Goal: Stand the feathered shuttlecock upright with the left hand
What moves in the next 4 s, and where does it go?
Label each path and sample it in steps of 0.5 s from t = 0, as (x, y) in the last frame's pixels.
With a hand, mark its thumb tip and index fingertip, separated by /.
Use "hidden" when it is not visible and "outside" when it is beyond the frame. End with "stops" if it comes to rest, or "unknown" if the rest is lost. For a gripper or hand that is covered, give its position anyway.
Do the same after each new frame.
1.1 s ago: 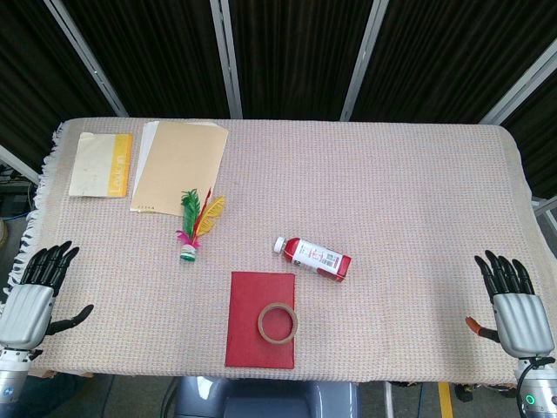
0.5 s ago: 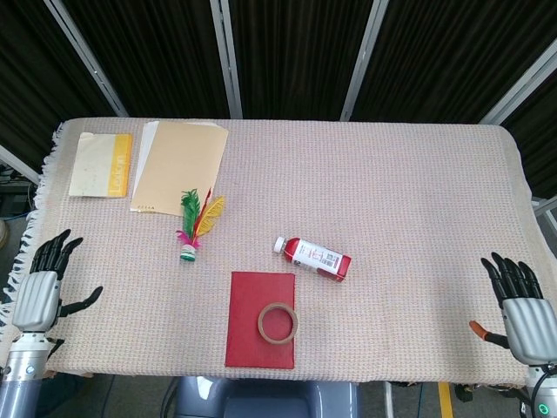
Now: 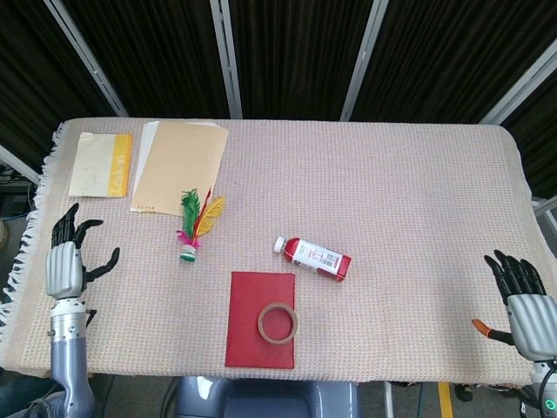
colorful feathered shuttlecock: (197, 226) (197, 226) (197, 226) (197, 226) (197, 226) (203, 224) (208, 222) (209, 240) (195, 267)
left robot hand: (117, 248)/(103, 222) (140, 231)/(122, 212) (155, 218)/(137, 206) (184, 219)/(166, 206) (203, 223)/(184, 208) (219, 221)/(200, 211) (218, 219)/(210, 211) (219, 236)/(217, 230) (177, 258)/(179, 253)
right robot hand: (473, 320)/(485, 256) (464, 325)/(472, 261) (459, 329)/(463, 264) (459, 329)/(464, 264) (460, 329)/(466, 264) (464, 328)/(470, 263) (461, 329)/(467, 264) (459, 331)/(463, 266) (457, 331)/(460, 266)

